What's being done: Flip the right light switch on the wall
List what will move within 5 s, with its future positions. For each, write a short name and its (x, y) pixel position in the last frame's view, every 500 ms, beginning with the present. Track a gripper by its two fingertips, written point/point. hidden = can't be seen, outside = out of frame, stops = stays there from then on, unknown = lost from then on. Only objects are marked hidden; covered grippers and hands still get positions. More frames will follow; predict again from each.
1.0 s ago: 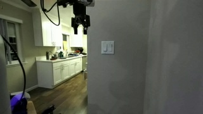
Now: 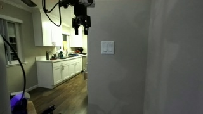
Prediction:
black robot gripper: (77, 35)/(86, 35) (88, 39)/(92, 39) (97, 42)/(98, 42) (102, 45)/(103, 45) (106, 46)/(107, 46) (108, 47)/(109, 46) (109, 47)/(110, 46) (110, 47)/(111, 47) (109, 48)/(110, 47) (107, 48)/(109, 48) (105, 49)/(107, 49)

